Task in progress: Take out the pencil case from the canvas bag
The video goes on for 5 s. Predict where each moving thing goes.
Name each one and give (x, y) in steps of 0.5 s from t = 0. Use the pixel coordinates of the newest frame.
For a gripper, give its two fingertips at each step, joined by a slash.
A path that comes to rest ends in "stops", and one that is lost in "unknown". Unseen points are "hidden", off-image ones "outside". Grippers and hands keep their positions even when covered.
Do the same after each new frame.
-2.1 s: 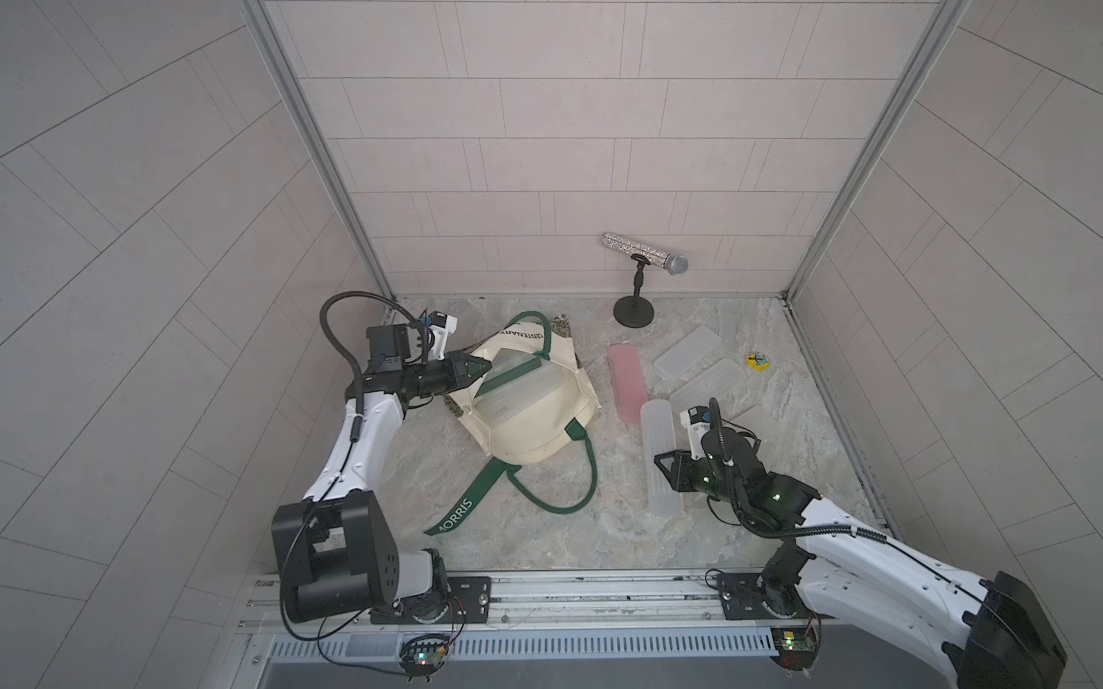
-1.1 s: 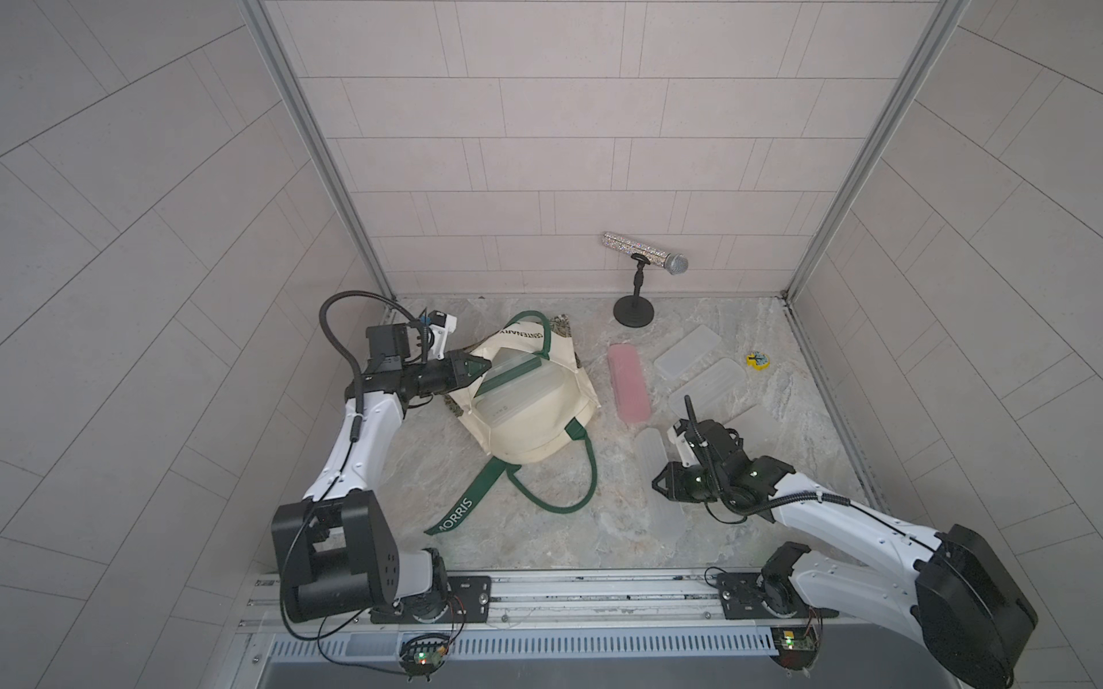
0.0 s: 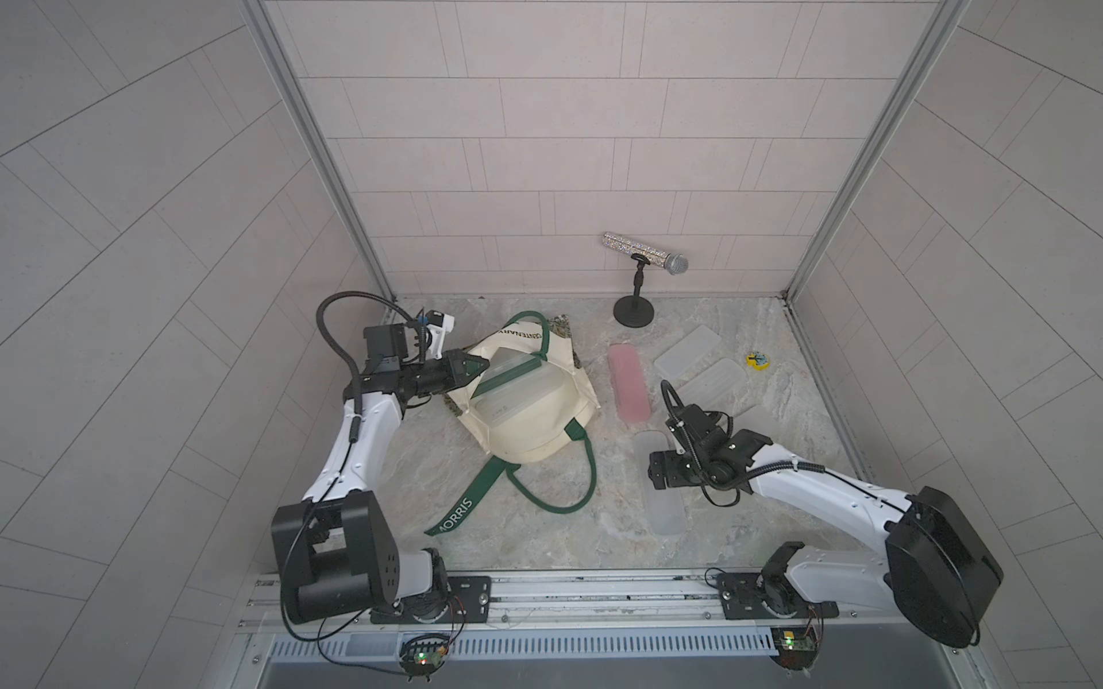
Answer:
right gripper: (650, 474)/(657, 484) (640, 477)/(646, 490) (635, 480)/(641, 493) (634, 481)/(640, 494) (633, 482)/(640, 496) (632, 477)/(640, 492) (625, 460)/(636, 483) (591, 452)/(608, 483) (550, 447)/(565, 478) (508, 442)/(521, 473) (496, 434)/(506, 464)

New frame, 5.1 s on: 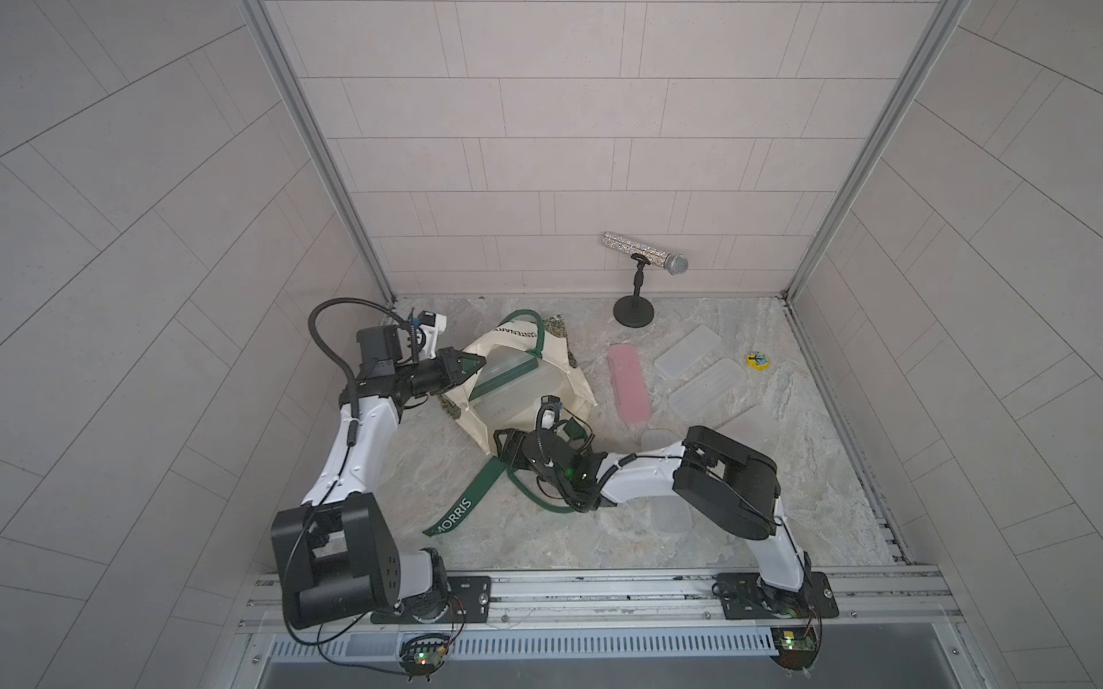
frosted rounded pencil case: (515, 394) (515, 394) (517, 396) (518, 395) (519, 394) (519, 398) (524, 407) (514, 415) (543, 455) stops
right gripper: (495, 432)/(505, 462) (503, 415)/(507, 439) (500, 408)/(503, 429) (503, 405)/(507, 420) (512, 408)/(515, 417) (514, 417)/(517, 424) (514, 424)/(517, 431) (517, 429)/(521, 436) (521, 443)/(526, 451) (523, 452)/(532, 469) (525, 459)/(535, 481)

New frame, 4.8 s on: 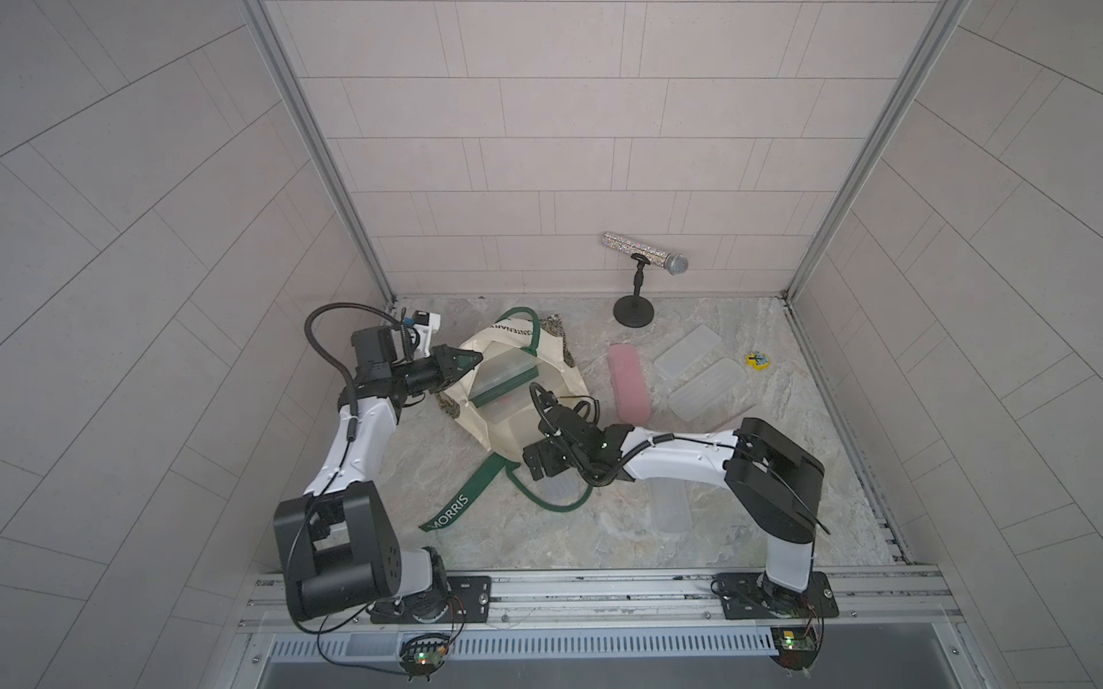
cream canvas bag with green handles: (514, 389) (514, 389) (514, 389) (514, 389) (514, 389) (509, 387) (504, 383) (501, 382) (498, 382) (494, 381) (490, 379)
frosted rounded pencil case: (550, 458) (550, 459) (550, 460) (551, 461) (553, 456) (573, 442) (597, 430) (604, 410) (600, 394) (587, 385) (586, 384)
translucent rectangular pencil case: (500, 370) (500, 370) (500, 370) (500, 370) (500, 370) (496, 369) (490, 366) (485, 366) (480, 367) (475, 367) (469, 365)
green-edged translucent pencil case: (503, 381) (503, 381) (503, 381) (503, 381) (503, 381) (499, 379) (494, 376) (488, 377) (483, 379) (477, 378) (471, 376)
left gripper: (483, 355)/(483, 360) (483, 355)/(483, 360) (483, 355)/(483, 360) (483, 355)/(483, 360) (483, 355)/(483, 360) (478, 353)/(478, 359) (472, 349)/(472, 354) (467, 352)/(467, 357) (462, 356)/(462, 361) stops
right gripper: (524, 456)/(534, 479) (526, 462)/(536, 484) (528, 468)/(539, 489) (530, 476)/(548, 498) (535, 469)/(550, 486) (559, 457)/(572, 473) (583, 445)/(592, 459) (587, 419)/(595, 436) (582, 399)/(588, 418) (573, 388)/(577, 407) (572, 384)/(574, 403)

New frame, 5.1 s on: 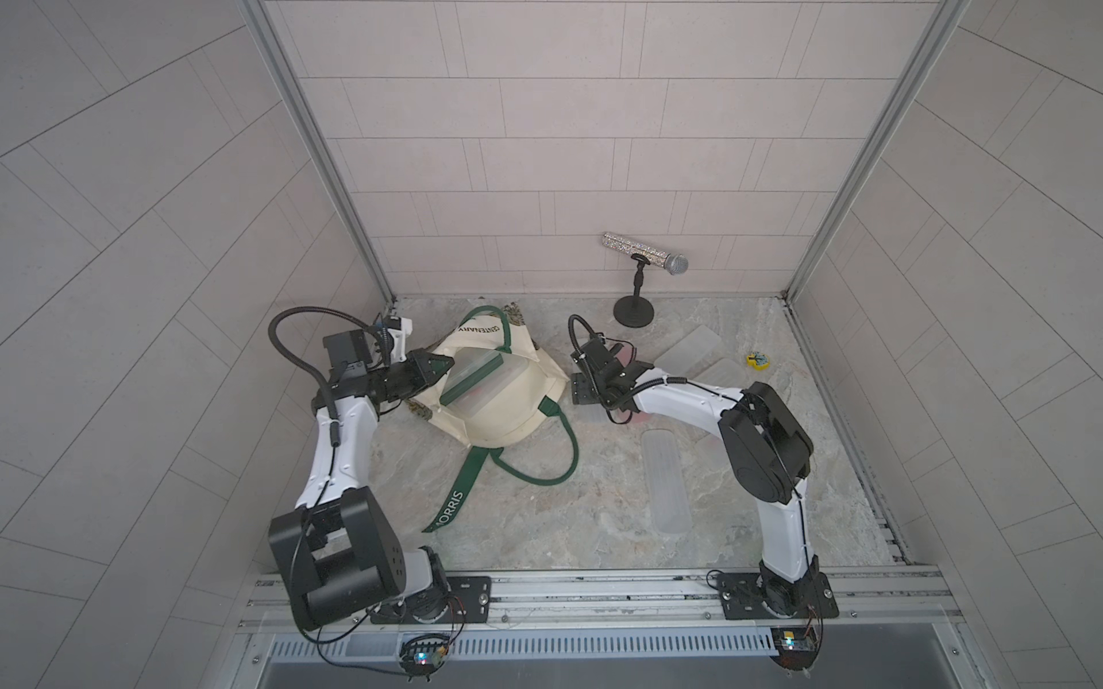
right gripper: (572, 384)/(574, 403) (569, 386)/(572, 405) (565, 385)/(568, 405) (560, 378)/(564, 401) (560, 361)/(563, 387) (545, 373)/(555, 400) (515, 397)/(530, 428) (486, 416)/(505, 449) (474, 435)/(488, 466) (472, 443)/(484, 471) (480, 433)/(492, 461)

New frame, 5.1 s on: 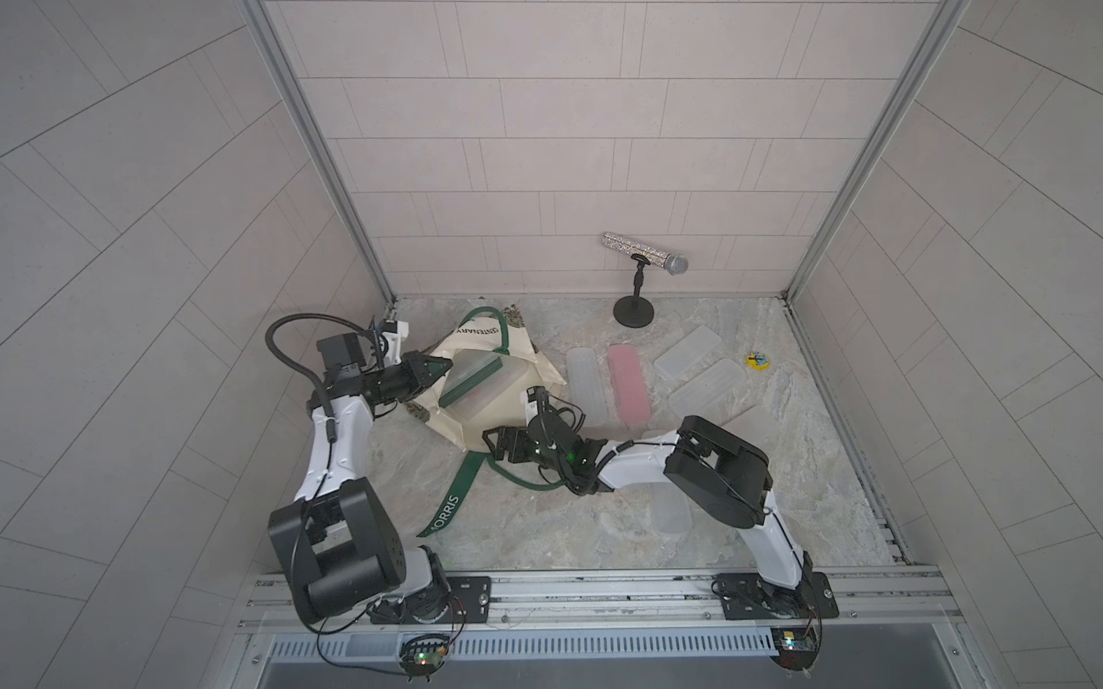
translucent rectangular pencil case: (467, 369) (476, 376) (477, 377) (478, 379) (480, 381) (481, 382) (483, 382) (489, 388) (495, 394) (502, 400) (494, 403)
green-edged translucent pencil case: (471, 379) (477, 386) (479, 388) (481, 390) stops
right gripper: (483, 431)/(495, 458) (481, 420)/(488, 444) (476, 415)/(483, 436) (476, 409)/(483, 428) (477, 405)/(483, 423) (480, 406)/(486, 420) (483, 407)/(488, 417) (485, 409)/(490, 419) (487, 412)/(492, 421) stops

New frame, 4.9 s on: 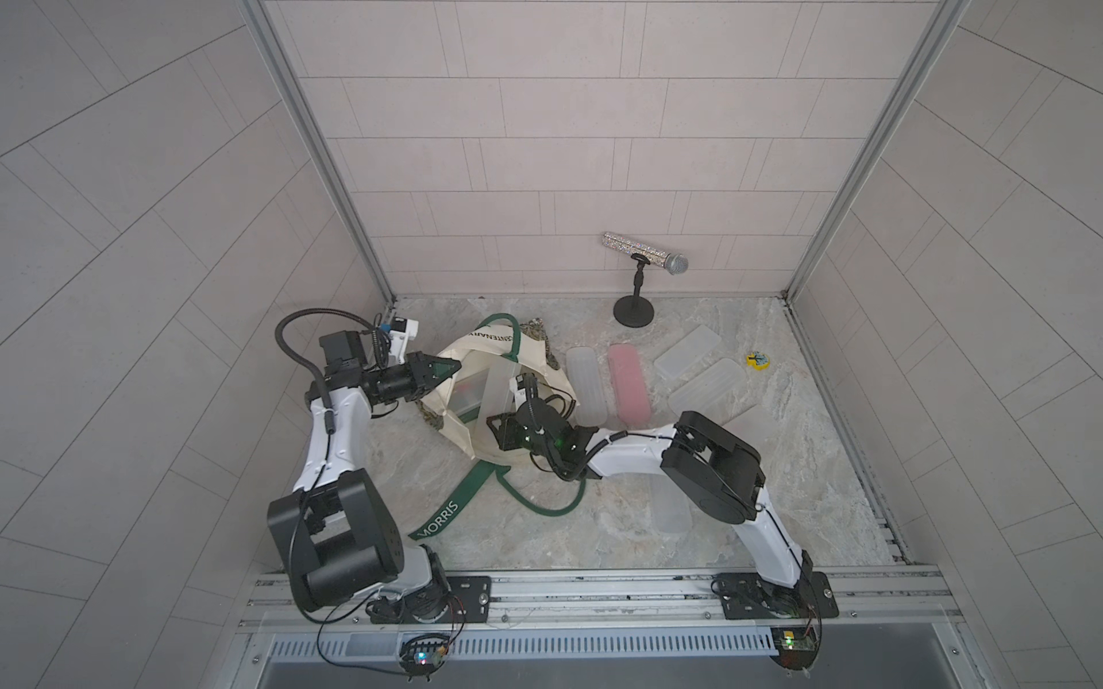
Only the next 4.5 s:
translucent rectangular pencil case: (495, 403) (489, 405) (498, 408) (515, 413) (533, 417) (566, 424) (600, 431) (611, 461) (605, 482) (605, 480)
right gripper: (486, 419)/(491, 427) (481, 425)/(488, 434) (491, 429)/(498, 438) (508, 436)/(514, 444) (524, 443)/(531, 450) (559, 449)/(565, 455) (594, 455)/(600, 461) (608, 484)/(614, 488) (605, 505)/(610, 510) (606, 490)/(614, 498)

